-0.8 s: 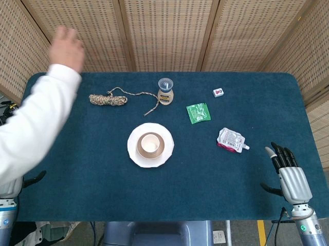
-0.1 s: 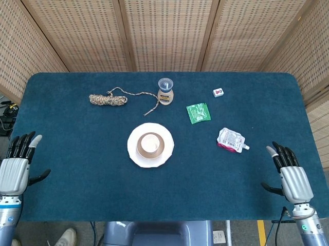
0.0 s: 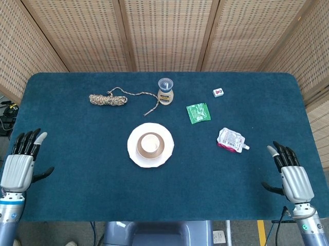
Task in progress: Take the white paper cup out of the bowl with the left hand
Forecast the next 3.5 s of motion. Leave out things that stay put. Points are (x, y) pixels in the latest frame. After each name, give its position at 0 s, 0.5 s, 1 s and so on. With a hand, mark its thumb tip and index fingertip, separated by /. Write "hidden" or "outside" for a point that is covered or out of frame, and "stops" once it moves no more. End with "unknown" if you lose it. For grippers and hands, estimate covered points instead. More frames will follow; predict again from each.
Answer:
white paper cup: (150, 143) (150, 143) (150, 143) (150, 143) (151, 143) (143, 134) (103, 139) (89, 148)
left robot hand: (53, 168)/(46, 133) (86, 158)/(90, 126) (117, 151)/(130, 121) (139, 152)/(152, 128) (144, 148)/(154, 130) (135, 138)/(143, 119) (95, 145)/(101, 126) (82, 155)/(87, 136)
right robot hand: (262, 183)/(268, 146) (265, 181)/(273, 144) (269, 179)/(279, 142) (274, 176)/(288, 139) (278, 175)/(293, 137) (278, 175)/(293, 137) (272, 177)/(285, 139) (267, 179)/(276, 142)

